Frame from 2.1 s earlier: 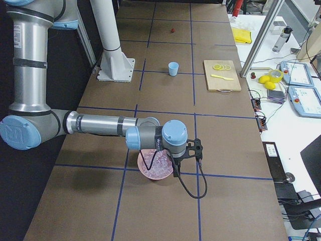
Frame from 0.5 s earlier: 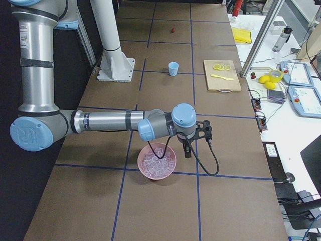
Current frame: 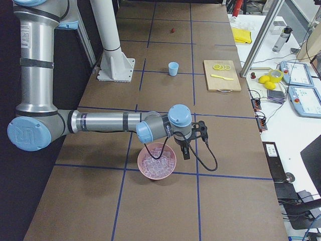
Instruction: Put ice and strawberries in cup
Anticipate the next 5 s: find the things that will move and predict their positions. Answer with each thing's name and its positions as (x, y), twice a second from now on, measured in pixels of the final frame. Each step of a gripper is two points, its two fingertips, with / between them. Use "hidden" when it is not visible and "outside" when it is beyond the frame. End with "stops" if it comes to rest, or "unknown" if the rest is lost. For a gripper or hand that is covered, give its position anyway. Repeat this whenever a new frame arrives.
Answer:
robot's right gripper: (183, 139)/(186, 155) (172, 137)/(177, 152) (164, 141)/(169, 155) (166, 148)/(172, 161) (165, 151)/(171, 163) (163, 153)/(169, 164) (163, 155)/(168, 165) (161, 156)/(166, 166) (160, 157)/(164, 166) (160, 157)/(164, 166) (161, 159)/(163, 163)

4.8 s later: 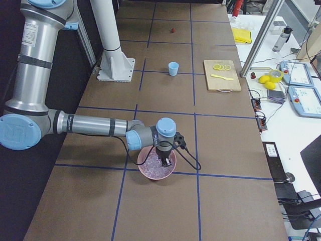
clear ice cube: (167, 165) (170, 156) (173, 148) (189, 114) (191, 87) (184, 65) (180, 63) (176, 61) (174, 61) (174, 63) hidden
robot's right gripper: (160, 158)/(164, 165) (162, 159)/(164, 162) (167, 147)/(169, 151) (185, 113)/(187, 116) (190, 80)/(191, 83) (181, 64)/(182, 67) (174, 56)/(174, 59) (173, 57)/(173, 59) (173, 61)/(174, 63) (173, 62)/(173, 64) (173, 59)/(174, 65)

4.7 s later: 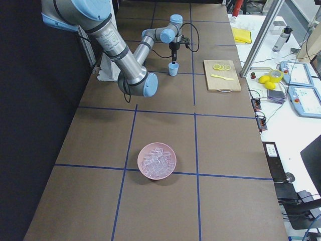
robot's right gripper: (173, 61)/(173, 64) (173, 57)/(174, 65) (173, 56)/(174, 64) (176, 54)/(177, 62) (182, 62)/(184, 71) (182, 80)/(186, 89) (177, 101)/(182, 113) (165, 119)/(170, 132) (158, 128)/(163, 142) (157, 138)/(163, 150) (158, 144)/(163, 156)

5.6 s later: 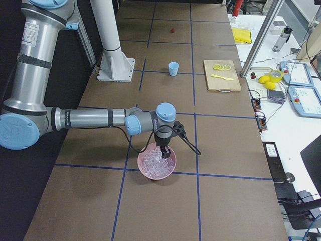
clear ice cube: (161, 159) (161, 159) (161, 159) (161, 159) (161, 159) (161, 159) (161, 159) (161, 159) (161, 159) (161, 153) (162, 145)
robot's right gripper: (158, 146)/(164, 157) (157, 147)/(163, 157) (156, 150)/(161, 159) (156, 151)/(161, 160) (155, 151)/(160, 160) (154, 152)/(160, 161) (154, 152)/(159, 162) (154, 153)/(159, 162) (155, 156)/(157, 160) (156, 154)/(158, 157) (156, 145)/(158, 148)

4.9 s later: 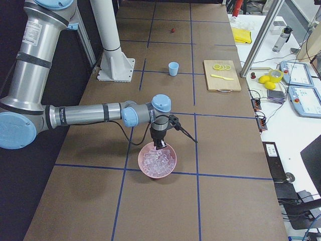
clear ice cube: (161, 148) (171, 126) (181, 104) (180, 87) (178, 72) (176, 62) (174, 62) (173, 63) hidden hidden hidden
robot's right gripper: (156, 146)/(158, 149) (158, 131)/(160, 134) (174, 106)/(176, 108) (182, 78)/(183, 80) (177, 62)/(178, 65) (173, 59)/(174, 61) (172, 61)/(172, 63) (171, 62)/(172, 63) (171, 59)/(172, 64) (172, 56)/(173, 64) (176, 64)/(178, 73)

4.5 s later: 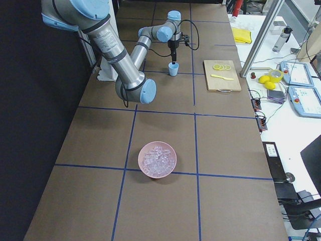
robot's right gripper: (172, 56)/(173, 64) (176, 65)/(178, 74) (176, 85)/(181, 95) (170, 107)/(177, 119) (163, 131)/(170, 144) (159, 148)/(167, 162) (158, 154)/(164, 166) (156, 156)/(162, 166) (154, 160)/(160, 169) stops

